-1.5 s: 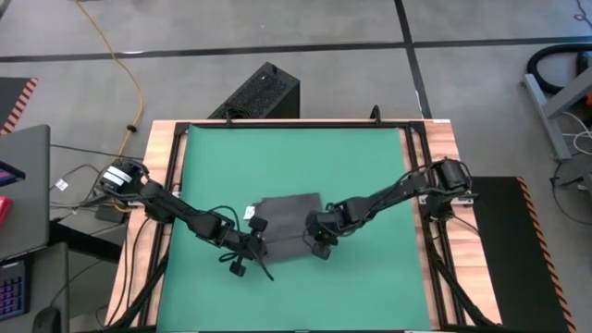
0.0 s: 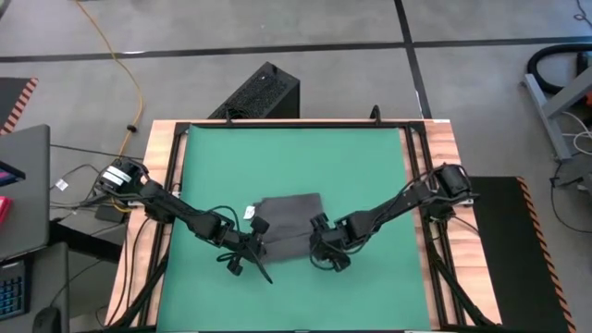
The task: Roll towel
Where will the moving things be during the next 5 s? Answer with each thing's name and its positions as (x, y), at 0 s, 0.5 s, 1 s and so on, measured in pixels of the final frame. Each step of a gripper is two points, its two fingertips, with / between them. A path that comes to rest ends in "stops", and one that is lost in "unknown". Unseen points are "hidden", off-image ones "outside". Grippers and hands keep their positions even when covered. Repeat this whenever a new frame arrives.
dark grey towel: (290, 228) (292, 228) (295, 228) (298, 228) (301, 236) (300, 236) (301, 237) (302, 238) (302, 239) (297, 242) (293, 240)
robot's left gripper: (258, 252)/(258, 252) (262, 253)/(262, 253) (277, 237)/(277, 237) (277, 242)/(277, 242) (273, 244)/(273, 244) (270, 254)/(270, 254) (275, 253)/(275, 253) (275, 254)/(275, 254) (274, 262)/(274, 262) (271, 269)/(271, 269) (269, 272)/(269, 272)
robot's right gripper: (323, 254)/(317, 240) (325, 248)/(325, 247) (327, 253)/(327, 252) (327, 253)/(327, 252) (329, 260)/(329, 259) (328, 259)/(328, 257) (328, 258)/(328, 256) (328, 258)/(328, 256) (333, 267)/(332, 265) (329, 256)/(329, 254) (324, 240)/(324, 238)

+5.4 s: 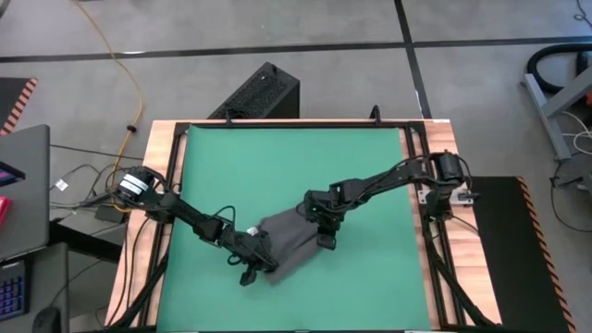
dark grey towel: (290, 240) (290, 238) (288, 233) (288, 230) (288, 227) stops
robot's left gripper: (268, 273)/(268, 273) (270, 260)/(270, 260) (280, 267)/(280, 267) (277, 273)/(277, 273) (276, 250)/(276, 250) (274, 243)/(274, 243) (270, 241)/(270, 241) (270, 244)/(270, 244) stops
robot's right gripper: (322, 238)/(322, 237) (321, 234)/(322, 232) (319, 232)/(319, 230) (316, 231)/(317, 230) (316, 231)/(316, 230) (317, 232)/(317, 231) (319, 234)/(320, 228) (316, 227)/(315, 216) (322, 244)/(316, 230) (323, 244)/(316, 230) (323, 236)/(318, 222)

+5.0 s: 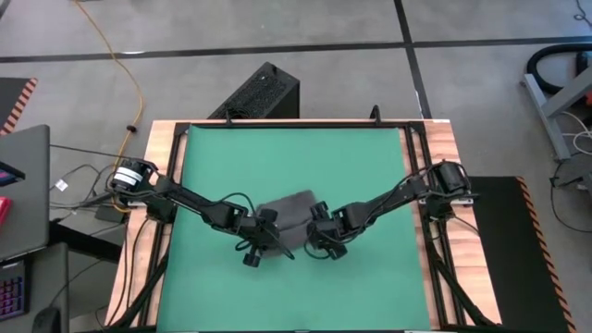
dark grey towel: (289, 224) (289, 225) (299, 228) (298, 233) (298, 238) (298, 241) (298, 241) (296, 239) (291, 235) (288, 233) (282, 227)
robot's left gripper: (269, 248)/(269, 248) (270, 252)/(270, 252) (283, 237)/(283, 237) (286, 247)/(286, 247) (282, 252)/(282, 252) (278, 263)/(278, 263) (276, 266)/(276, 266) (275, 267)/(275, 267) (275, 268)/(275, 268) (279, 259)/(279, 259) (271, 251)/(271, 251)
robot's right gripper: (323, 236)/(318, 222) (322, 232)/(322, 230) (330, 241)/(330, 239) (332, 240)/(331, 239) (335, 250)/(334, 249) (333, 237)/(333, 236) (327, 230)/(327, 229) (318, 226)/(318, 225) (306, 221)/(307, 220) (306, 216)/(306, 215) (306, 215)/(306, 214)

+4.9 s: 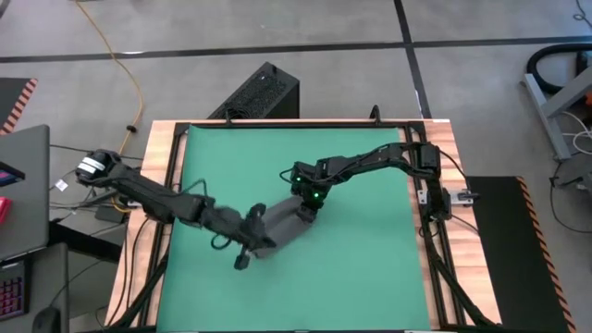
dark grey towel: (282, 227) (280, 227) (280, 226) (280, 226) (281, 225) (281, 225) (280, 226) (280, 226) (285, 234) (292, 235) (298, 229)
robot's left gripper: (278, 246)/(278, 246) (270, 252)/(270, 252) (269, 240)/(269, 240) (260, 237)/(260, 237) (258, 238)/(258, 238) (257, 241)/(257, 241) (258, 241)/(258, 241) (258, 243)/(258, 243) (260, 251)/(260, 251) (263, 260)/(263, 260) (272, 251)/(272, 251)
robot's right gripper: (306, 215)/(306, 214) (304, 215)/(305, 214) (305, 215)/(306, 214) (304, 215)/(306, 212) (317, 209)/(318, 203) (316, 226)/(310, 218) (311, 232)/(301, 218) (311, 222)/(305, 210) (314, 226)/(313, 224) (323, 226)/(322, 224) (326, 222)/(326, 221)

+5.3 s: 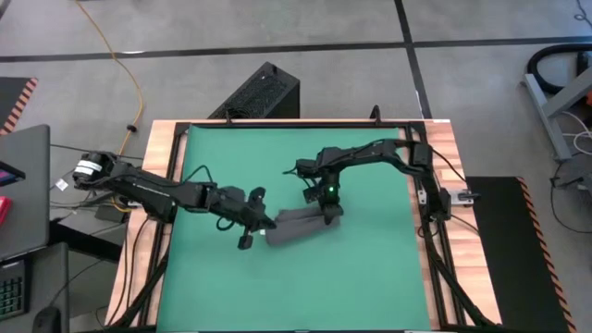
dark grey towel: (302, 225) (304, 227) (306, 230) (309, 234) (310, 237) (309, 236) (305, 238) (303, 240) (300, 240) (297, 241) (292, 241)
robot's left gripper: (276, 228)/(276, 228) (289, 223)/(289, 223) (285, 236)/(285, 236) (291, 230)/(291, 230) (295, 235)/(295, 235) (294, 242)/(294, 242) (290, 250)/(290, 250) (285, 258)/(285, 258) (284, 259)/(284, 259) stops
robot's right gripper: (326, 224)/(326, 223) (327, 223)/(326, 222) (332, 227)/(331, 226) (339, 232)/(338, 231) (339, 232)/(338, 230) (333, 229)/(332, 227) (327, 218)/(327, 216) (323, 220)/(323, 218) (314, 216)/(314, 214) (304, 217)/(304, 216) (302, 217)/(302, 216)

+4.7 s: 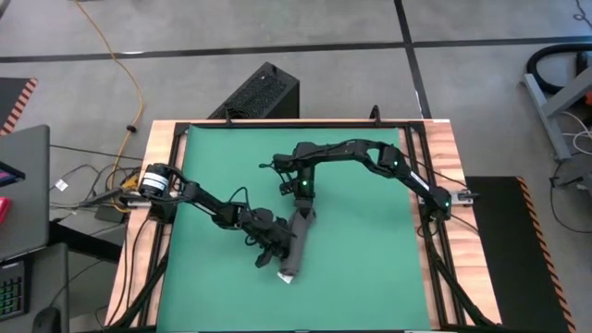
dark grey towel: (296, 242) (289, 240) (284, 237) (282, 235) (282, 230) (281, 228) (280, 228) (280, 228) (278, 226) stops
robot's left gripper: (286, 263)/(286, 263) (278, 251)/(278, 251) (285, 250)/(285, 250) (271, 243)/(271, 243) (267, 244)/(267, 244) (266, 244)/(266, 244) (267, 242)/(267, 242) (266, 243)/(266, 243) (260, 240)/(260, 240) (266, 234)/(266, 234) (269, 232)/(269, 232)
robot's right gripper: (303, 218)/(303, 217) (300, 217)/(301, 216) (299, 217)/(299, 216) (298, 217)/(299, 216) (297, 203)/(299, 199) (293, 175)/(293, 170) (279, 201)/(279, 200) (288, 208)/(288, 208) (294, 203)/(294, 202) stops

